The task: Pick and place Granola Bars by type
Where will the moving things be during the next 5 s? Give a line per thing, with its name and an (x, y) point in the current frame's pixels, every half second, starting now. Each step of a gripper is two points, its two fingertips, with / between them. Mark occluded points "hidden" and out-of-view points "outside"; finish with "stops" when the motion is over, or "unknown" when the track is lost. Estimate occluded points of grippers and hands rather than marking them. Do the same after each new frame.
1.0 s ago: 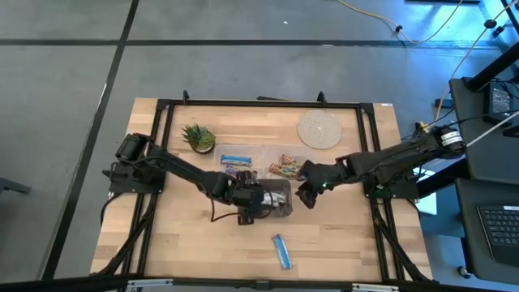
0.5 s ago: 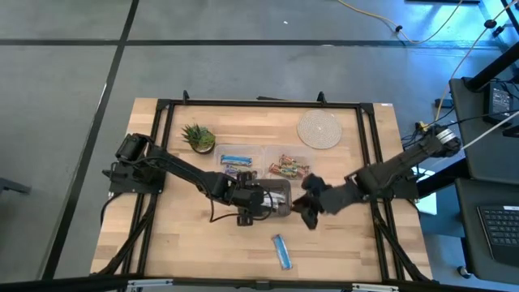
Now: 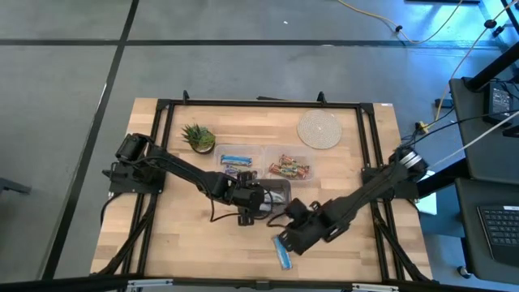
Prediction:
blue granola bar: (281, 251) (281, 251) (281, 251) (282, 252) (286, 250) (298, 247) hidden (298, 156) hidden (293, 160) (292, 159)
robot's left gripper: (257, 197)/(258, 205) (258, 195)/(258, 206) (258, 197)/(257, 207) (258, 197)/(257, 207) (258, 195)/(257, 206) (255, 186)/(254, 198) (242, 173)/(240, 186) (241, 167)/(242, 180) (241, 163)/(243, 175) (243, 166)/(246, 177) (233, 167)/(233, 178)
robot's right gripper: (288, 228)/(293, 223) (279, 245)/(284, 241) (272, 252)/(284, 242) (276, 251)/(285, 243) (285, 245)/(289, 242) (293, 243)/(296, 238) (303, 174)/(307, 169) (295, 151)/(296, 146) (289, 161)/(289, 156) (290, 163)/(290, 158) (288, 164)/(290, 154)

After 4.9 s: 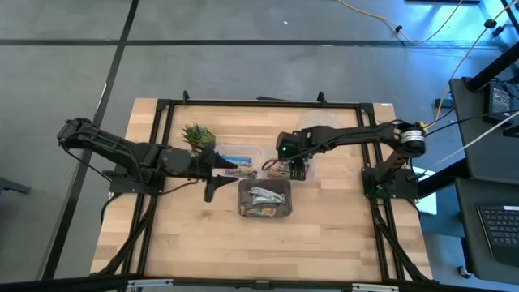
robot's left gripper: (239, 168)/(240, 179) (217, 167)/(216, 177) (205, 170)/(202, 180) stops
robot's right gripper: (291, 166)/(292, 157) (304, 176)/(303, 165) (320, 189)/(315, 178) (321, 191)/(316, 181) (324, 190)/(319, 179) (323, 169)/(321, 159) (330, 167)/(327, 156) (326, 169)/(326, 158) stops

